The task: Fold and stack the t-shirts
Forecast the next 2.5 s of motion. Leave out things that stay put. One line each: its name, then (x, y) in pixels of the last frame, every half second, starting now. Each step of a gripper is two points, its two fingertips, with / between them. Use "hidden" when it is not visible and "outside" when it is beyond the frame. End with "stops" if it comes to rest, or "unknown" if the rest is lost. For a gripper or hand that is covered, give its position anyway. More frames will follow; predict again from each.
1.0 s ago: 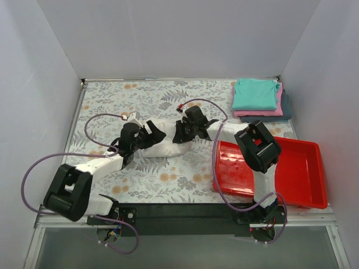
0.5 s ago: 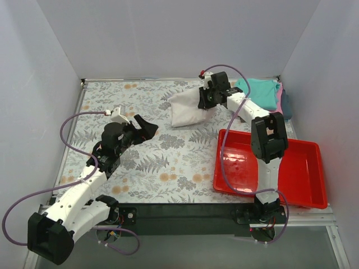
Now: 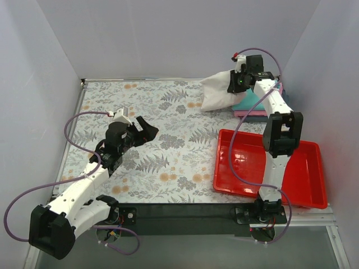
folded white t-shirt: (221, 91) (250, 80) (251, 93) (252, 100) stops
robot's left gripper: (143, 134)/(157, 129) (143, 137)/(157, 132) (144, 139)/(158, 134) (144, 139)/(158, 134) (144, 138)/(158, 133) (134, 132)/(149, 126)
robot's right gripper: (228, 90)/(231, 90) (257, 80)/(260, 80) (263, 90)/(266, 90) (256, 88)/(276, 89) (240, 98)/(261, 95) (218, 128)/(236, 121)

